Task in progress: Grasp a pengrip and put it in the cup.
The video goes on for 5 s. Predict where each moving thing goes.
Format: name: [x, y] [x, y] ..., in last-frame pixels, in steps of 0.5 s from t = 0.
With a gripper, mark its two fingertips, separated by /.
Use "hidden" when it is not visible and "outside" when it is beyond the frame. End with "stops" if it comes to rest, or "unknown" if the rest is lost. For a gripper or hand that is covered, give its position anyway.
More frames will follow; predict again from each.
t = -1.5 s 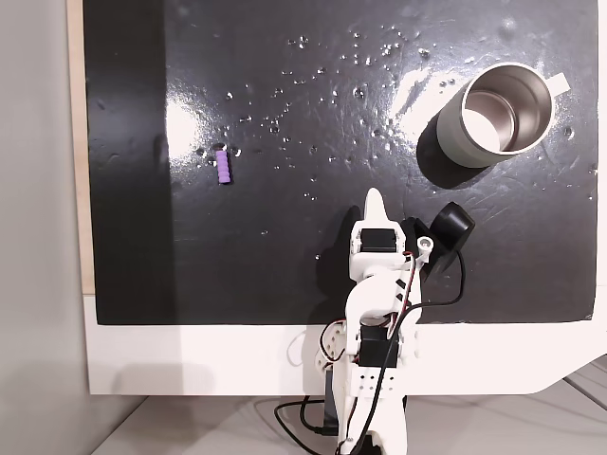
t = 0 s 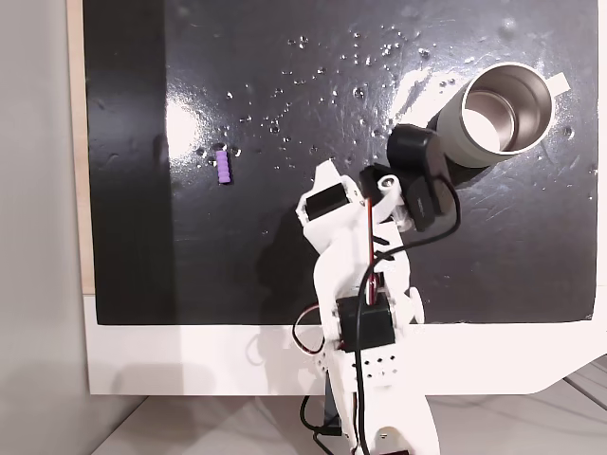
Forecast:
gripper: [332, 164]/[332, 164] [270, 152]/[270, 152] [229, 165]/[229, 165] [222, 172]/[202, 170] [228, 170]/[193, 173] [233, 160]/[199, 164] [237, 161]/[205, 166] [237, 160]/[233, 161] [242, 157]/[241, 157] [279, 132]/[279, 132] [438, 135]/[438, 134]

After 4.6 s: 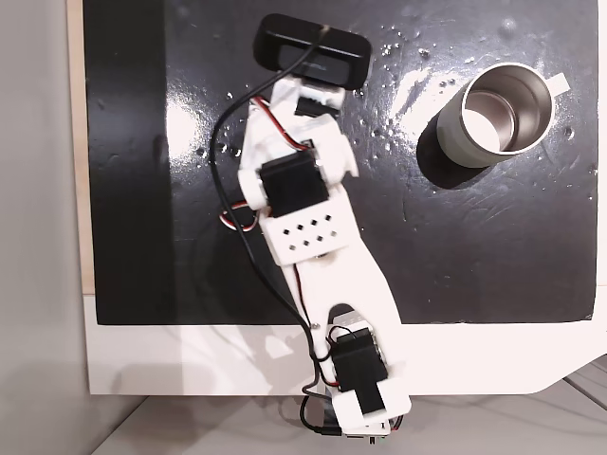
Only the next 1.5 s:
gripper: [290, 130]/[290, 130] [461, 138]/[461, 137] [540, 97]/[540, 97] [534, 108]/[534, 107]

